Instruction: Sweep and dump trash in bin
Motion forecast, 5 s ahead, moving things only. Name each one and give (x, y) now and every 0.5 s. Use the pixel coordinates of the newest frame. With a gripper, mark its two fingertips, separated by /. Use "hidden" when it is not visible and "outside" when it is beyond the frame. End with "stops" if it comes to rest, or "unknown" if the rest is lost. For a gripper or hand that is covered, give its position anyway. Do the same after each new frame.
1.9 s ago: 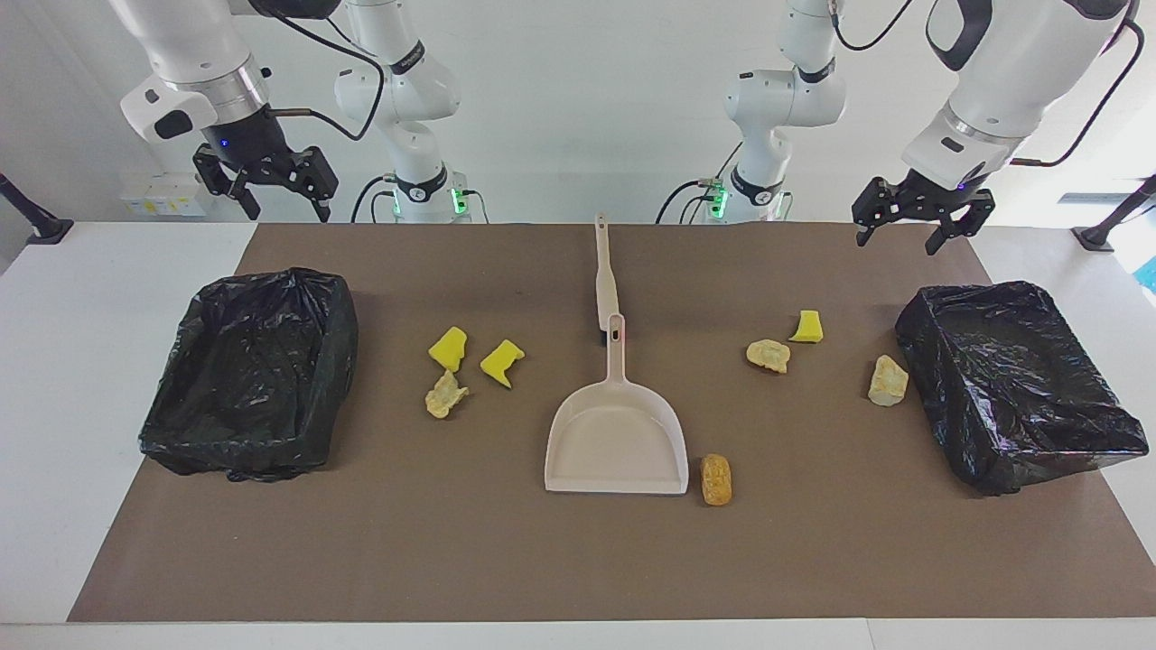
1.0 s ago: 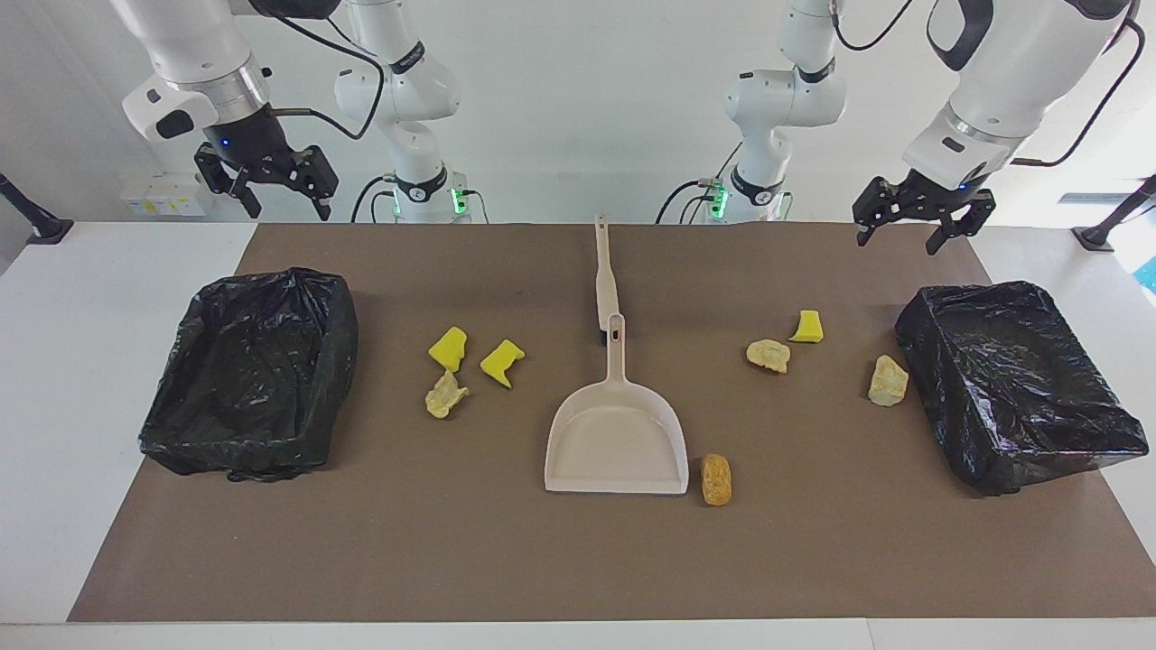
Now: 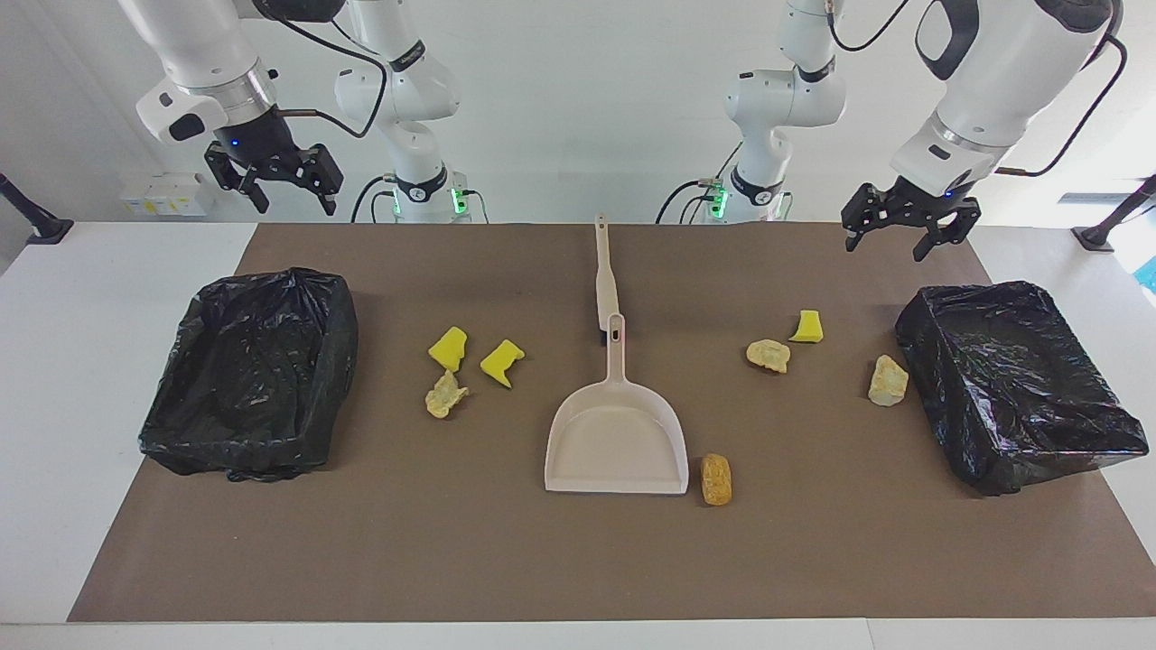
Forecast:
beige dustpan: (616, 428) (616, 428) (616, 428) (616, 428) (616, 428) (616, 428) (610, 431) (602, 434) (588, 436) (569, 432) (573, 406)
beige hand brush: (605, 283) (605, 283) (605, 283) (605, 283) (605, 283) hidden hidden hidden (600, 282) (621, 283) (682, 328)
robot's left gripper: (853, 248)/(915, 255) (785, 260)/(843, 271) (686, 258)/(738, 267) (604, 246)/(651, 253) (582, 240)/(626, 248) (578, 247)/(620, 255) (576, 248)/(613, 255) (582, 252)/(612, 257) (593, 256)/(605, 257) (623, 249)/(636, 249) (692, 300)/(707, 299)
robot's right gripper: (267, 208)/(329, 211) (269, 209)/(331, 211) (344, 261)/(405, 262) (447, 374)/(504, 377) (551, 361)/(604, 365) (597, 348)/(648, 350) (599, 344)/(628, 346) (601, 345)/(618, 346) (560, 343)/(578, 340) (486, 357)/(502, 346) (479, 361)/(486, 345)

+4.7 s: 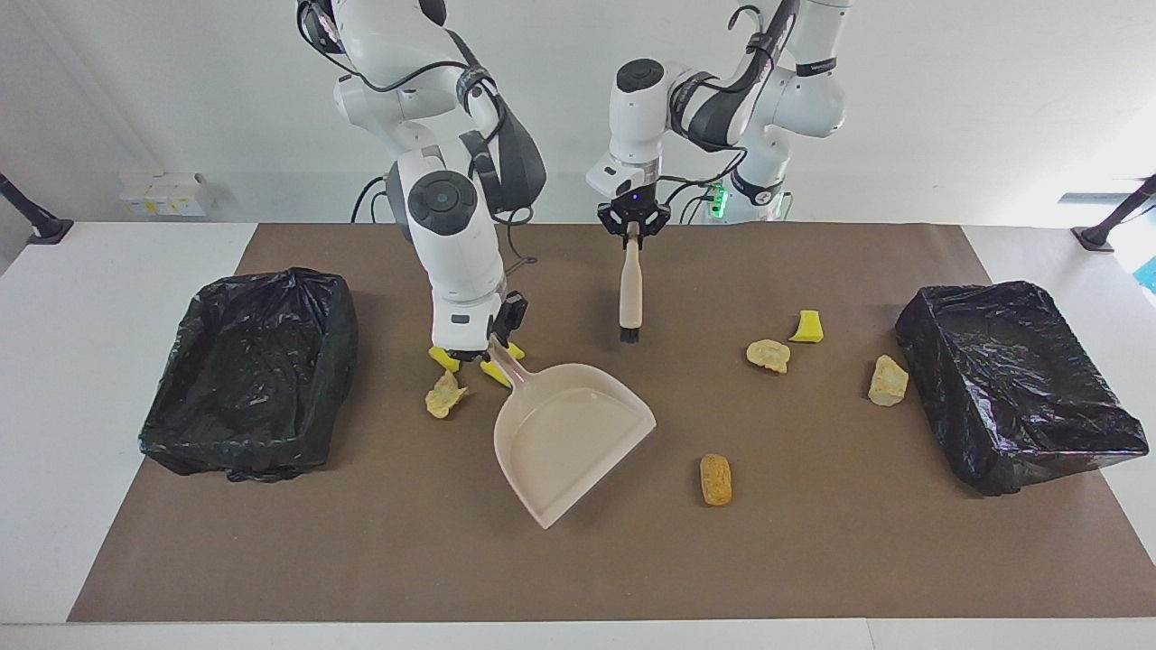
beige dustpan: (562, 430) (583, 385) (597, 358) stops
beige hand brush: (630, 283) (728, 368) (787, 438) (776, 465) (755, 437) (752, 385) (764, 356) (807, 356) (875, 360) (893, 349) (858, 350)
brown bread roll: (715, 478) (715, 478) (715, 478) (713, 472) (699, 436) (683, 387) (679, 374) stops
robot's left gripper: (653, 265)/(666, 265) (734, 330)/(749, 331) (809, 388)/(825, 393) (804, 435)/(818, 444) (796, 410)/(806, 421) (781, 349)/(789, 359) (810, 323)/(820, 333) (863, 318)/(875, 327) (890, 311)/(907, 313) (875, 301)/(891, 297) (825, 312)/(837, 308)
robot's right gripper: (473, 363)/(484, 349) (500, 355)/(504, 339) (521, 351)/(522, 336) stops

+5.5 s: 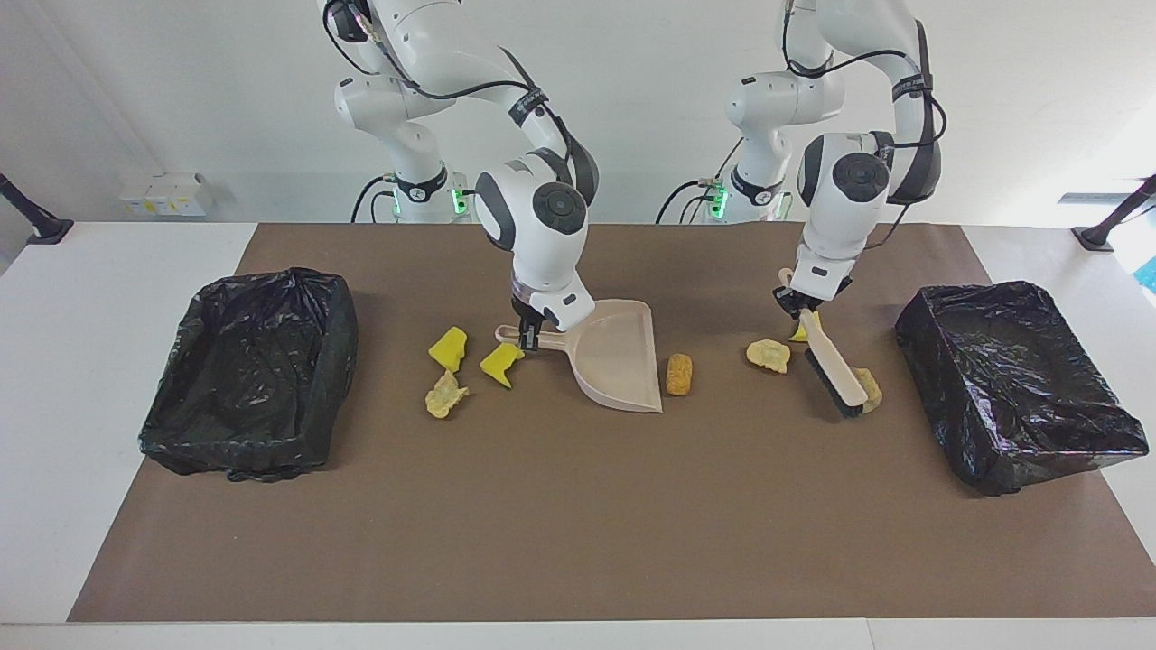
beige hand brush: (827, 352) (889, 343) (876, 347) (826, 353) (745, 357) (664, 340) (681, 320) (733, 299) (797, 270) (806, 274) (768, 314)
brown bread roll: (679, 374) (679, 374) (679, 374) (679, 374) (679, 374) (619, 374) (600, 370) stops
small croissant piece: (768, 356) (768, 356) (768, 356) (751, 355) (718, 352) (632, 339) (619, 339) stops
large croissant piece: (863, 390) (865, 385) (860, 387) (811, 389) (724, 390) (642, 376) (627, 376) stops
yellow sponge wedge: (807, 327) (807, 327) (807, 327) (807, 327) (807, 327) (807, 327) (807, 327) (807, 327) (807, 327) (805, 332) (773, 363)
robot's left gripper: (806, 315)/(818, 311) (864, 306)/(876, 301) (831, 318)/(843, 315) (768, 318)/(781, 317) (692, 319)/(704, 319) (629, 301)/(641, 301) (661, 284)/(672, 279) (726, 258)/(736, 250) (770, 237)/(779, 227) (753, 268)/(762, 260) (731, 299)/(742, 294)

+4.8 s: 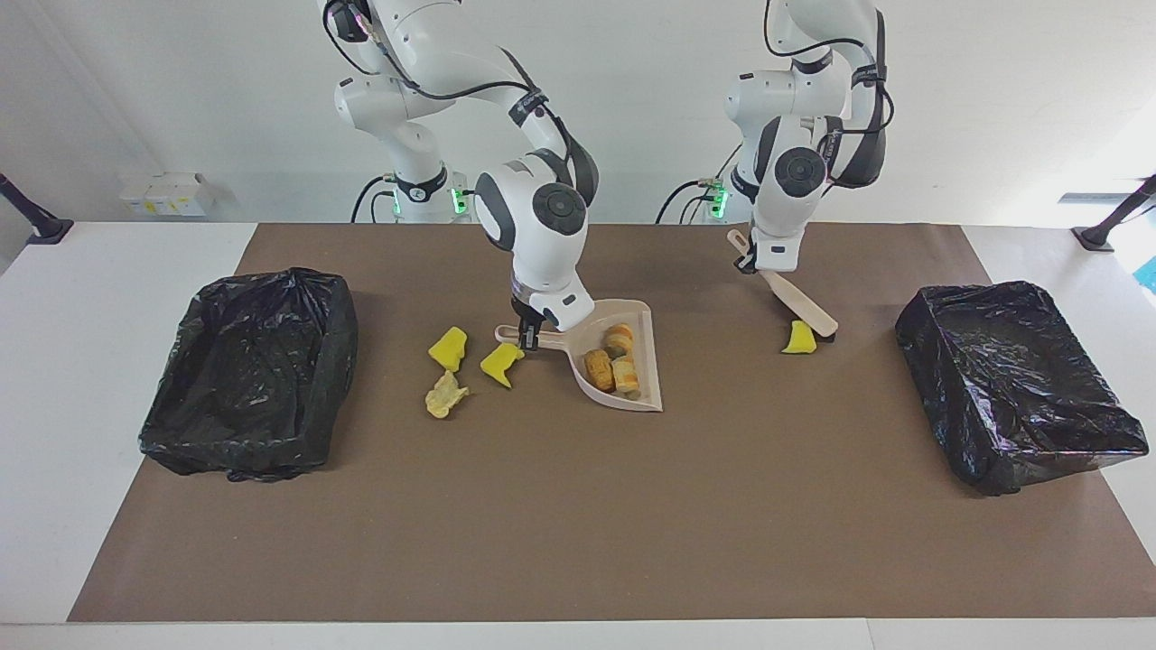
beige dustpan: (603, 354) (603, 354) (603, 354) (603, 354) (603, 354) (602, 356) (577, 365) (528, 369) (380, 371) (278, 359) (181, 335)
beige hand brush: (789, 294) (734, 346) (674, 337) (653, 332) (646, 321) (672, 315) (700, 310) (702, 308) (643, 294) (625, 283) (625, 282)
brown bread roll: (598, 370) (598, 370) (598, 370) (596, 368) (591, 367) (589, 369) (560, 377) (505, 379) (347, 378) (245, 363) (153, 340)
small croissant piece: (618, 339) (618, 339) (618, 339) (618, 339) (615, 337) (615, 338) (593, 348) (548, 352) (410, 356) (311, 344) (214, 322)
large croissant piece: (625, 376) (625, 376) (624, 377) (621, 377) (617, 375) (615, 375) (586, 385) (531, 390) (368, 391) (268, 380) (202, 360)
yellow sponge wedge: (800, 339) (729, 400) (674, 401) (652, 398) (651, 394) (651, 395) (622, 410) (566, 421) (391, 432) (289, 422) (235, 400)
robot's left gripper: (741, 287)/(751, 281) (708, 313)/(721, 311) (651, 304)/(663, 306) (649, 291)/(661, 293) (646, 267)/(658, 270) (668, 267)/(681, 269) (696, 260)/(710, 262) (681, 263)/(695, 263) (616, 249)/(628, 249) (614, 252)/(635, 251) (637, 273)/(681, 267)
robot's right gripper: (524, 347)/(525, 332) (524, 347)/(525, 332) (524, 347)/(525, 332) (524, 347)/(525, 332) (524, 347)/(525, 332) (523, 347)/(525, 332) (502, 348)/(506, 333) (395, 339)/(404, 323) (239, 321)/(255, 306) (86, 282)/(104, 268) (14, 276)/(30, 261)

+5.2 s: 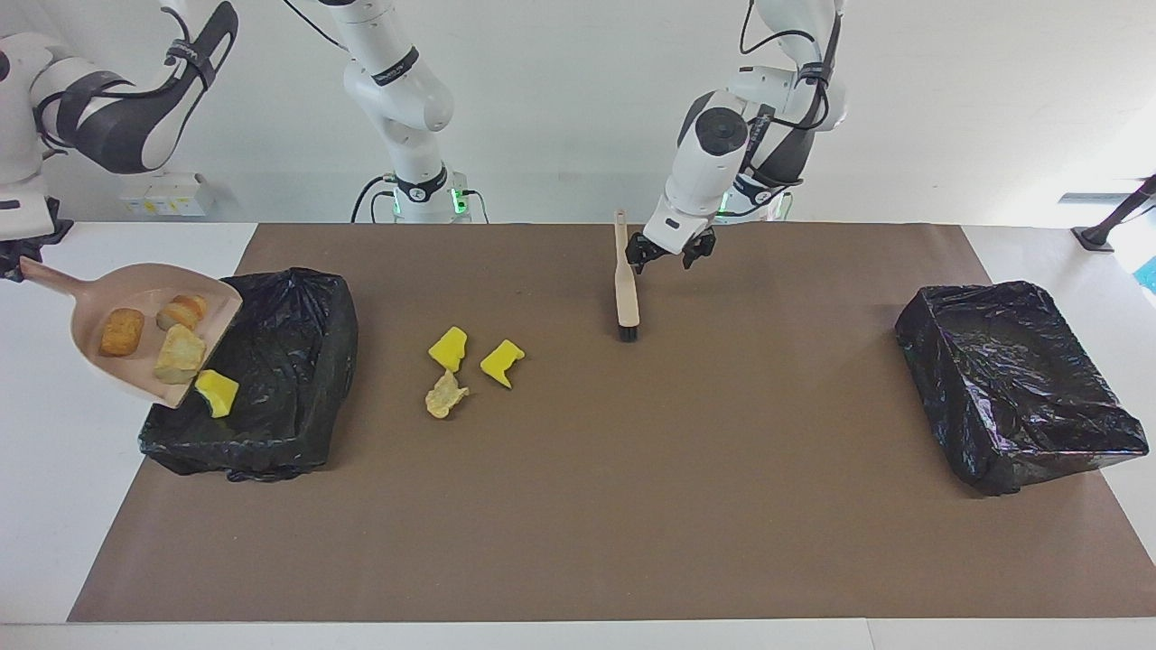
beige dustpan: (148, 327) (146, 332) (143, 330) (257, 344) (413, 382) (571, 425) (635, 447) (647, 440) stops
brown bread roll: (121, 332) (236, 350) (230, 357) hidden (229, 358) stops
small croissant piece: (181, 314) (273, 327) (266, 334) hidden (266, 334) stops
large croissant piece: (179, 354) (278, 366) (280, 367) hidden (280, 367) stops
robot's left gripper: (657, 280)/(702, 276) (740, 290)/(789, 291) (794, 278)/(849, 282) (812, 285)/(868, 288) (833, 278)/(893, 279) (858, 250)/(921, 254) (855, 233)/(916, 236) (848, 228)/(908, 231) (849, 231)/(909, 234) (850, 238)/(911, 241) (828, 285)/(889, 290)
robot's right gripper: (14, 280)/(28, 264) (14, 294)/(24, 277) (9, 295)/(16, 276) (136, 268)/(154, 255) (362, 278)/(383, 271) (561, 328)/(580, 327) (636, 356)/(654, 357) (635, 355)/(652, 354) (616, 332)/(661, 331) (590, 268)/(639, 264) (591, 231)/(634, 227)

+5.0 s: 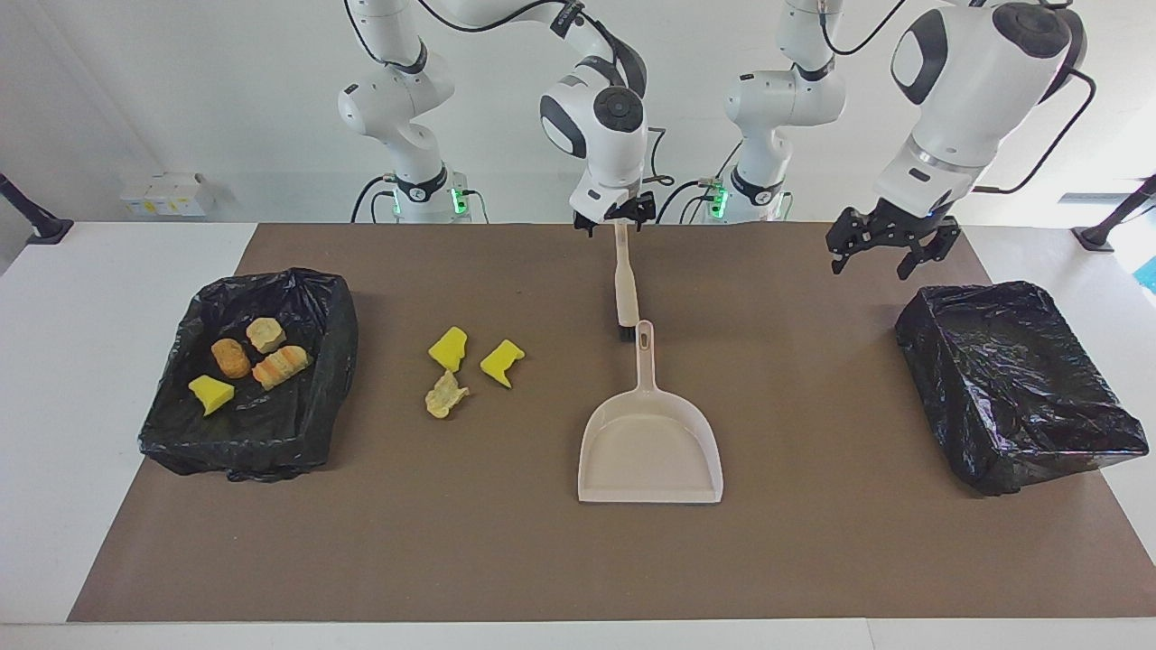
beige dustpan: (648, 437) (648, 437) (648, 437) (648, 437) (648, 439) (673, 448) (693, 453) (691, 408) (663, 364) (629, 348) (629, 348)
beige hand brush: (625, 282) (625, 282) (619, 283) (556, 275) (443, 302) (407, 344) (423, 359) (422, 342) (431, 326) (480, 321) (546, 321)
yellow sponge chunk: (448, 347) (448, 347) (448, 347) (448, 347) (448, 347) (448, 347) (451, 347) (486, 339) (509, 334) (528, 335) (571, 338)
notched yellow sponge piece: (502, 361) (502, 361) (502, 361) (502, 361) (502, 361) (502, 361) (502, 361) (525, 355) (542, 350) (559, 353) (598, 359)
pale torn bread piece: (444, 395) (444, 395) (444, 395) (444, 395) (444, 395) (444, 395) (451, 394) (478, 386) (499, 381) (514, 387) (538, 399)
robot's left gripper: (834, 278)/(895, 283) (749, 351)/(806, 361) (661, 367)/(714, 375) (626, 362)/(675, 368) (641, 368)/(657, 370) (661, 374)/(678, 376) (734, 354)/(752, 361) (752, 328)/(765, 342) (713, 319)/(720, 332) (692, 319)/(697, 332) (692, 322)/(697, 335)
robot's right gripper: (592, 232)/(635, 227) (596, 237)/(631, 234) (610, 241)/(622, 240) (575, 230)/(588, 231) (443, 240)/(457, 242) (386, 293)/(400, 294) (465, 297)/(478, 297) (453, 271)/(468, 272) (414, 263)/(428, 264) (470, 268)/(483, 268) (549, 273)/(561, 272)

